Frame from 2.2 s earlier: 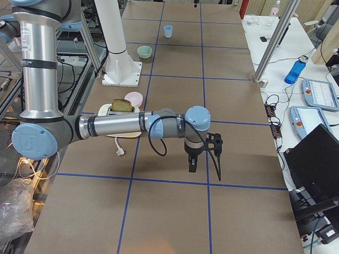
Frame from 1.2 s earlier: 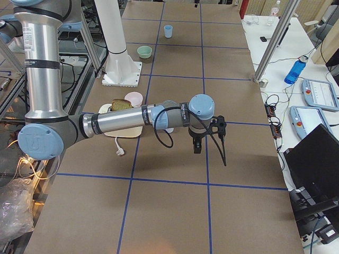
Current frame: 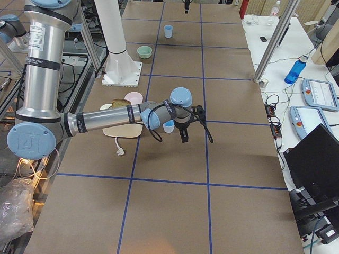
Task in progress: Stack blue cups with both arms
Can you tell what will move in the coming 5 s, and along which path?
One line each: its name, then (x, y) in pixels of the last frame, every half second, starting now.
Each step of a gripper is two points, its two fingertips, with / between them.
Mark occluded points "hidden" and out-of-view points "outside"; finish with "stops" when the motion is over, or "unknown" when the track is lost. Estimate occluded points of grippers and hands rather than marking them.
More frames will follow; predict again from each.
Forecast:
light blue cup: (168, 31) (168, 31) (168, 31) (168, 31) (168, 31) (168, 31) (168, 31) (168, 31) (167, 31) (168, 32) (175, 34)
robot's left gripper: (187, 9)/(186, 13) (183, 13)/(181, 16) (181, 14)/(180, 17) (177, 15)/(176, 18) (174, 18)/(172, 21) (172, 20)/(170, 23) (170, 23)/(168, 25) (169, 26)/(167, 27) (168, 27)/(168, 27) (169, 27)/(169, 27) (172, 29)/(172, 29)
robot's right gripper: (181, 126)/(184, 140) (177, 119)/(180, 133) (174, 118)/(177, 130) (173, 117)/(175, 129) stops

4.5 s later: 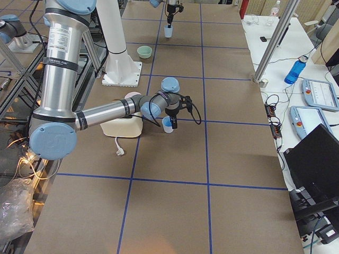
light blue cup: (168, 32) (175, 34) (182, 36) (187, 40) (189, 47) (190, 55) (191, 62) (191, 69) (190, 70) hidden hidden
light blue cup: (168, 125) (168, 125) (168, 125) (168, 125) (168, 125) (168, 125) (168, 125) (169, 124) (171, 121) (177, 111) (184, 101)
robot's left gripper: (169, 27)/(169, 28) (172, 29)/(172, 29) (182, 32)/(182, 32) (189, 34)/(189, 34) (191, 42)/(191, 42) (189, 51)/(189, 51) (190, 59)/(190, 60) (190, 64)/(190, 64) (190, 65)/(190, 65) stops
robot's right gripper: (172, 116)/(174, 128) (172, 116)/(174, 128) (172, 116)/(174, 128) (172, 117)/(174, 129) (172, 118)/(174, 129) (170, 121)/(172, 132) (168, 123)/(170, 133) (168, 126)/(169, 131) (171, 125)/(171, 126) (177, 118)/(177, 118) (185, 106)/(185, 106)

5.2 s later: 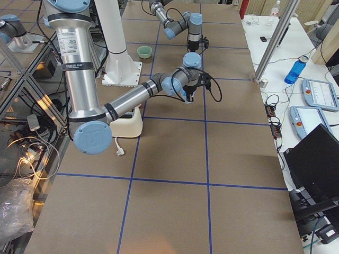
light blue cup: (187, 96) (189, 83) (191, 71) (194, 65) (194, 63) (191, 63) (190, 64) (190, 64) (190, 65) (191, 69) (191, 70)
robot's left gripper: (191, 63)/(191, 67) (196, 52)/(196, 55) (199, 38)/(198, 42) (201, 31)/(199, 36) (202, 29)/(199, 34) (202, 29)/(199, 34) (202, 29)/(199, 34) (202, 29)/(199, 34) (202, 29)/(199, 34) (202, 29)/(199, 34) (204, 26)/(202, 31)
robot's right gripper: (188, 99)/(188, 100) (193, 84)/(193, 84) (192, 74)/(192, 74) (195, 67)/(195, 67) (194, 65)/(194, 66) (191, 66)/(191, 66) (190, 66)/(190, 66) (190, 67)/(190, 67) (190, 67)/(190, 67) (190, 64)/(191, 69) (194, 61)/(195, 71)

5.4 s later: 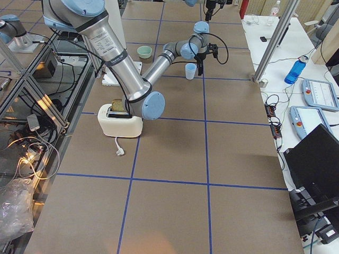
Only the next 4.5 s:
robot's left gripper: (209, 20)/(206, 25) (213, 7)/(209, 13) (212, 1)/(208, 6) outside/(208, 2) outside/(205, 1) outside/(198, 3) outside/(189, 2) outside/(183, 1) stops
robot's right gripper: (198, 65)/(199, 75) (206, 75)/(207, 86) (214, 96)/(213, 108) (208, 124)/(206, 139) (193, 143)/(191, 160) (183, 152)/(181, 169) (181, 152)/(178, 170) (181, 151)/(178, 169) (180, 150)/(178, 167) (180, 148)/(178, 166)

